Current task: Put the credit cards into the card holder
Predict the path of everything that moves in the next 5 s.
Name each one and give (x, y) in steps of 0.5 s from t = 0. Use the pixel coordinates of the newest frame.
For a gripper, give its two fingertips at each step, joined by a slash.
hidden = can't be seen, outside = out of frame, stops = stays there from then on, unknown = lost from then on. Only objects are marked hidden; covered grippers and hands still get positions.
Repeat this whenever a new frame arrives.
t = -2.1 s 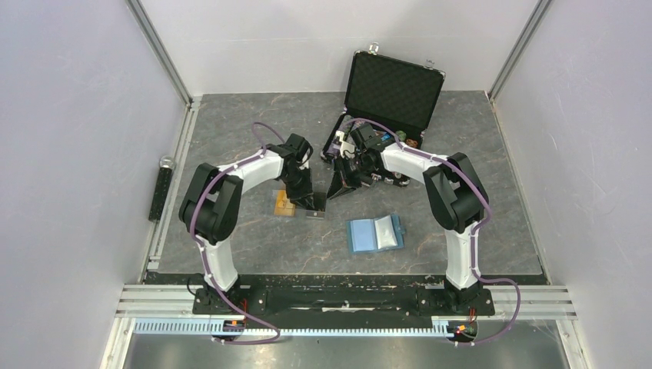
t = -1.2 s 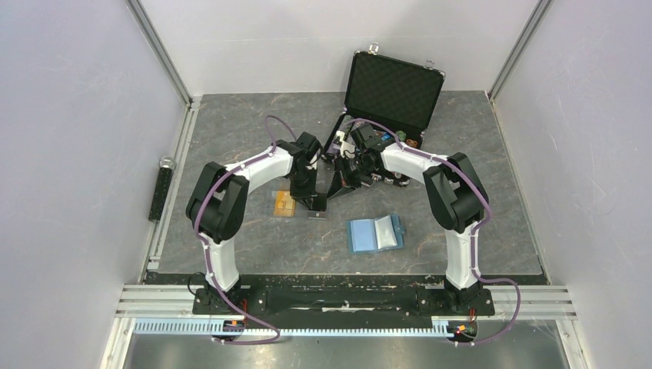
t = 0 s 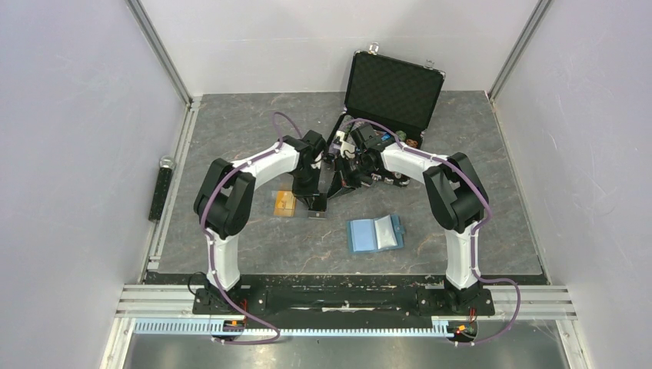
black credit card: (316, 204) (316, 204) (316, 203) (316, 192) (319, 179) (333, 180) (340, 177) (348, 191) (371, 217) (383, 226) (383, 231)
robot's left gripper: (311, 206)/(311, 206) (311, 205)/(311, 205) (319, 199)/(320, 199) (321, 199)/(321, 199) (317, 176)/(317, 176) (334, 175)/(334, 175) (335, 178)/(338, 176) (331, 188)/(336, 185) (344, 214)/(348, 212) (348, 229)/(350, 228) (349, 237)/(349, 237)
robot's right gripper: (328, 197)/(328, 197) (328, 197)/(328, 197) (328, 197)/(328, 197) (327, 197)/(329, 197) (328, 172)/(342, 172) (340, 174)/(345, 176) (342, 174)/(342, 174) (348, 187)/(348, 187) (373, 218)/(373, 218) (384, 223)/(384, 223) (384, 230)/(384, 230)

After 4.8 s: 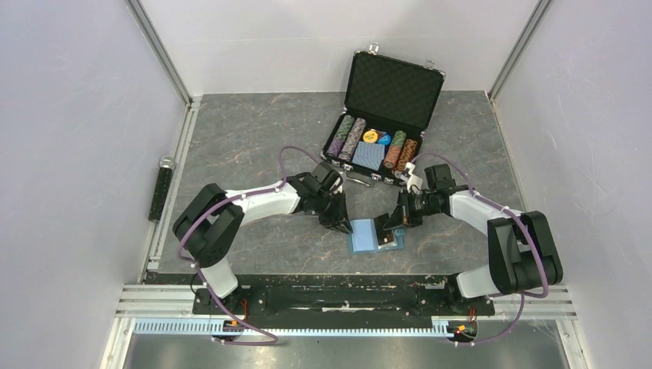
black credit card: (384, 229) (383, 231) (381, 232) (379, 233) (377, 232) (372, 233) (376, 232) (378, 231) (373, 235) stops
robot's right gripper: (385, 227)/(385, 227) (384, 230)/(384, 230) (382, 229)/(382, 229) (379, 233)/(379, 233) (378, 230)/(378, 230) (372, 231)/(372, 231) (369, 227)/(379, 227) (371, 229)/(382, 228) (369, 232)/(375, 232) (368, 236)/(372, 236) (370, 232)/(384, 231)

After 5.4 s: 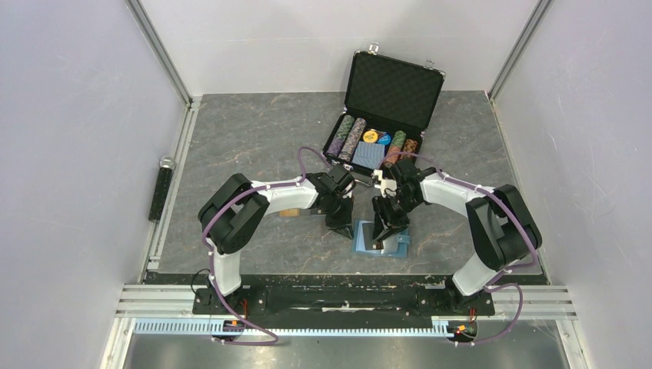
black credit card: (319, 203) (319, 203) (319, 203) (319, 203) (318, 203) (310, 201) (305, 200) stops
clear tray with orange and black cards: (304, 203) (304, 203) (304, 203) (304, 203) (302, 203) (294, 202) (288, 201) stops
robot's left gripper: (353, 237)/(353, 237) (354, 237)/(354, 237) (354, 237)/(354, 237) (354, 237)/(354, 237) (351, 236)/(352, 236) (332, 217)/(338, 217) (338, 214)/(348, 212) (357, 222)/(366, 219) (362, 222)/(370, 219) (363, 228)/(369, 226) (366, 229)/(371, 228)

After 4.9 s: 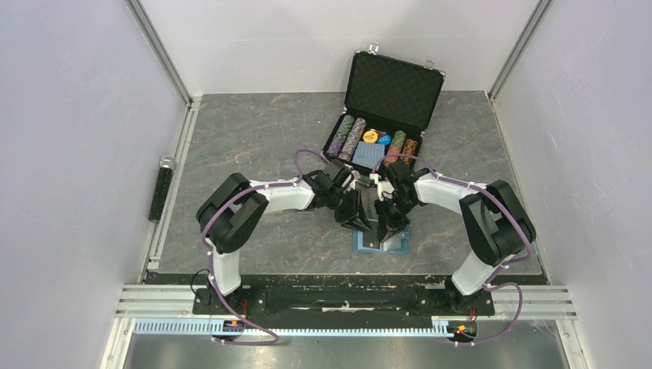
robot's left gripper: (366, 230)/(370, 228) (362, 230)/(369, 228) (363, 230)/(370, 228) (358, 231)/(366, 229) (359, 230)/(367, 229) (361, 227)/(366, 227) (363, 227)/(368, 227) (360, 228)/(367, 228) (364, 228)/(364, 228) (365, 225)/(365, 225) (355, 222)/(357, 222)

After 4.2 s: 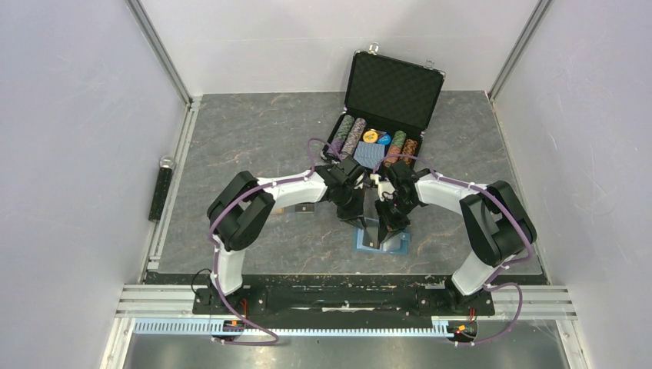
blue card holder: (382, 236) (377, 236) (373, 235) stops
robot's left gripper: (365, 228)/(365, 228) (359, 222)/(359, 222) (356, 222)/(361, 222) (367, 222)/(372, 221) (377, 223)/(384, 221) (377, 220)/(386, 217) (341, 188)/(348, 183) (300, 189)/(310, 184) (290, 198)/(301, 195) (301, 196)/(303, 196) (302, 197)/(302, 197)
robot's right gripper: (380, 240)/(381, 240) (372, 228)/(373, 228) (376, 230)/(377, 230) (376, 227)/(377, 227) (385, 207)/(386, 207) (383, 206)/(385, 206) (372, 192)/(375, 192) (341, 183)/(349, 183) (316, 184)/(326, 185) (315, 189)/(320, 190) (317, 190)/(319, 190)

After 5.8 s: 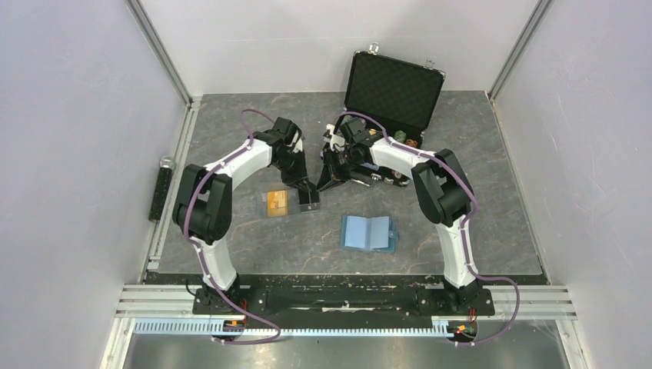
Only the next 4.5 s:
black credit card: (309, 197) (309, 198) (308, 196) (310, 189) (327, 183) (343, 191) (356, 202) (370, 215) (376, 226) (377, 234)
robot's left gripper: (310, 189)/(310, 189) (312, 188)/(315, 187) (315, 194)/(315, 194) (310, 177)/(310, 177) (326, 182)/(326, 182) (343, 189)/(343, 189) (342, 191)/(345, 189) (341, 219)/(346, 215) (351, 227)/(354, 226) (342, 236)/(344, 235)
robot's right gripper: (318, 189)/(319, 190) (318, 190)/(318, 190) (318, 190)/(319, 190) (317, 170)/(330, 170) (348, 176)/(358, 176) (350, 190)/(351, 190) (349, 192)/(349, 192) (371, 214)/(371, 214) (379, 224)/(379, 224) (378, 231)/(378, 231)

